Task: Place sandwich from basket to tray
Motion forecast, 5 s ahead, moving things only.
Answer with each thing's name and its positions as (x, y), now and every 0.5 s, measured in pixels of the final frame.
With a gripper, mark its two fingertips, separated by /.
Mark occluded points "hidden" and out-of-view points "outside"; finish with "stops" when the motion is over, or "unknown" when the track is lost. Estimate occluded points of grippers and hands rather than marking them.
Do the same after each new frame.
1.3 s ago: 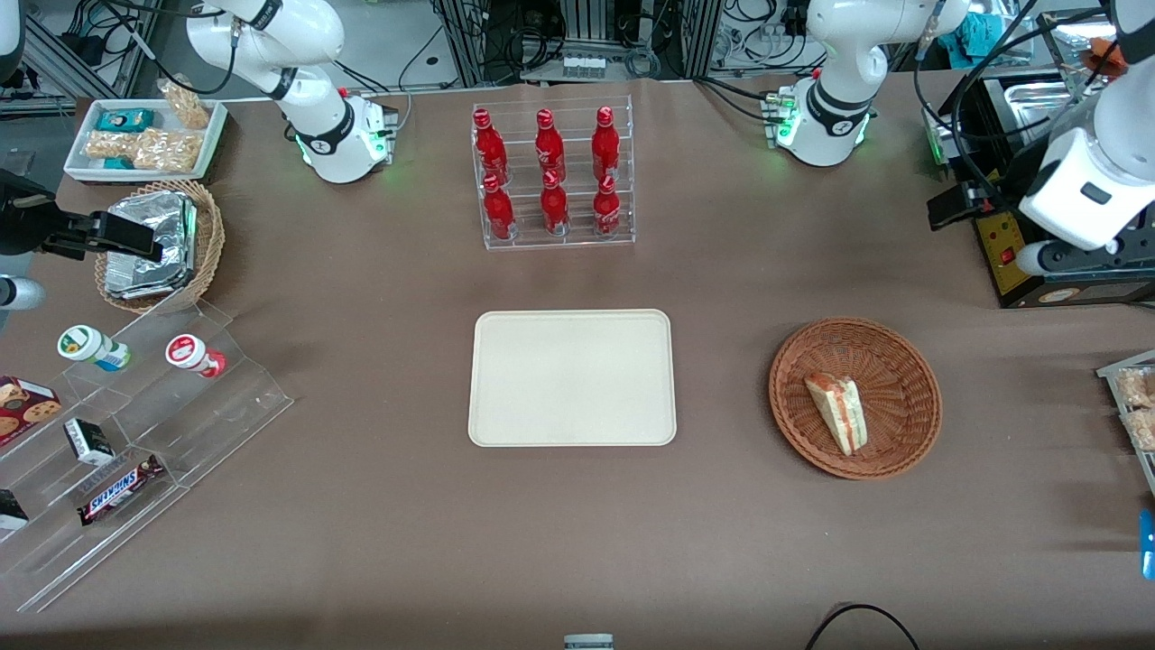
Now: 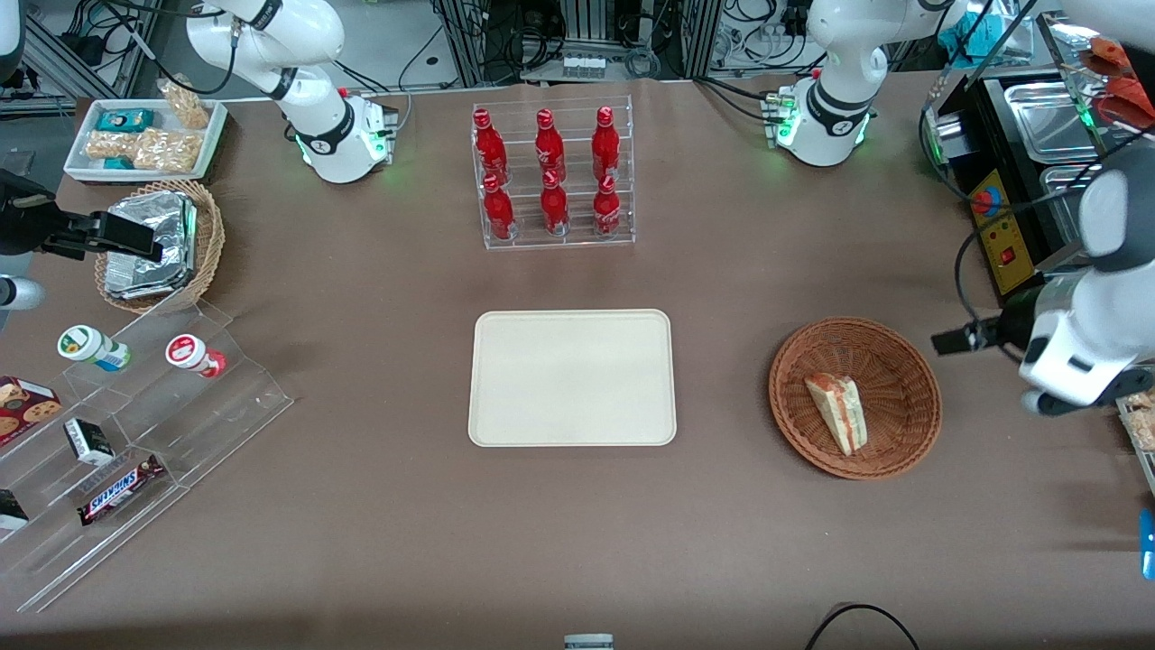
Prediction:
wrapped triangular sandwich: (837, 412) (837, 412) (837, 412) (837, 412) (837, 412) (836, 406) (768, 386) (659, 371) (601, 361) hidden hidden
gripper: (936, 343)/(996, 325) (887, 391)/(937, 372) (857, 403)/(900, 380) (815, 412)/(856, 392) (818, 410)/(855, 391) (830, 403)/(842, 397) (778, 366)/(787, 363) (637, 347)/(647, 345) (592, 343)/(609, 341) (570, 334)/(614, 332) (653, 345)/(709, 341)

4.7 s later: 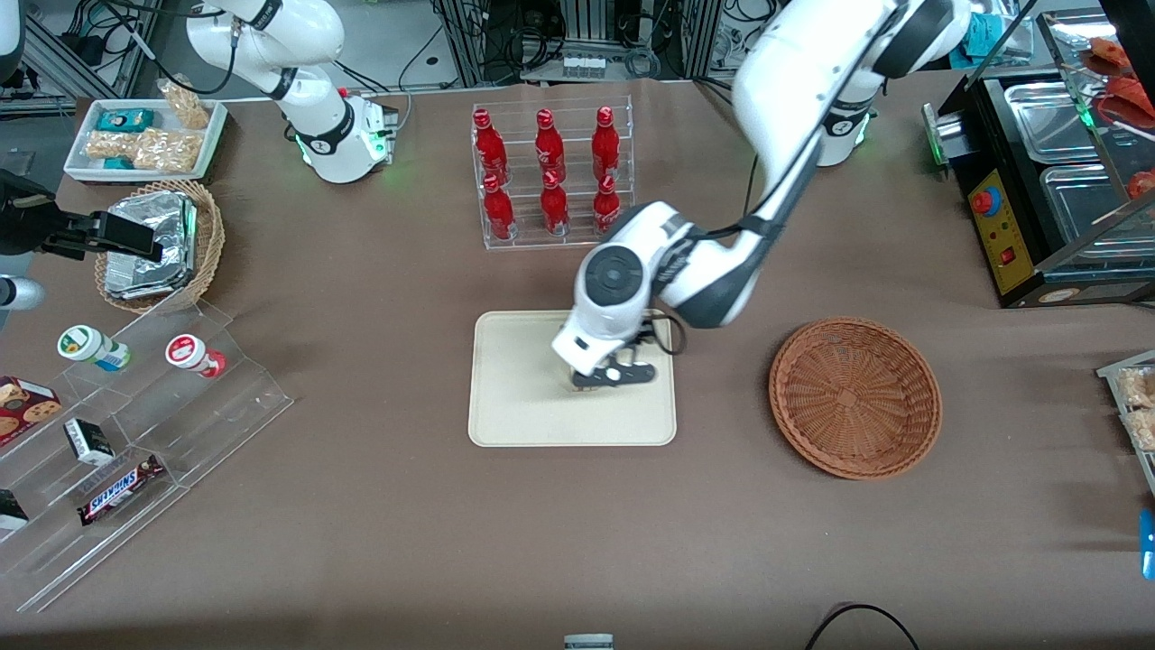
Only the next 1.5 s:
gripper: (581, 348)/(631, 344) (754, 319)/(816, 317) (907, 268)/(977, 257) (928, 222)/(1001, 209)

